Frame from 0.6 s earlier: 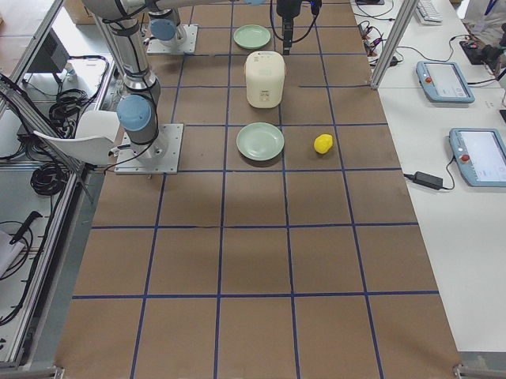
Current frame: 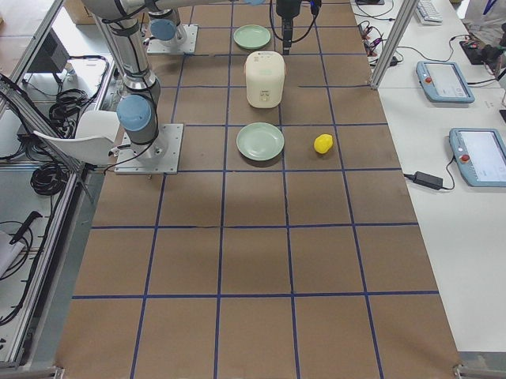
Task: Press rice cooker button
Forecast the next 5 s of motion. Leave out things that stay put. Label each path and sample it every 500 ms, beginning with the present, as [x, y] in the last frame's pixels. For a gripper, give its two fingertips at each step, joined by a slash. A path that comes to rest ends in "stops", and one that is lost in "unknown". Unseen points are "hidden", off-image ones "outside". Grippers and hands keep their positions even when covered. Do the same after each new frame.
black robot gripper: [285, 54]/[287, 54] [285, 55]/[287, 55] [285, 56]/[287, 56] [284, 58]/[286, 58] [282, 58]/[283, 58] [278, 58]/[280, 58] [275, 57]/[277, 57] [272, 63]/[273, 63] [269, 68]/[271, 68] stops

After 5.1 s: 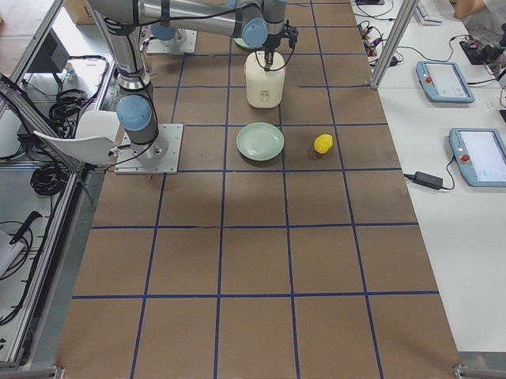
cream rice cooker lid: [265, 64] [265, 64] [265, 62] [265, 57] [265, 52] [266, 47] [266, 43] [266, 39] stops
black robot gripper: [266, 71]/[268, 71] [266, 72]/[268, 72] [266, 71]/[267, 71] [266, 64]/[268, 64] [267, 57]/[268, 57] [268, 53]/[270, 53] [271, 57]/[273, 57] [275, 61]/[276, 61] stops

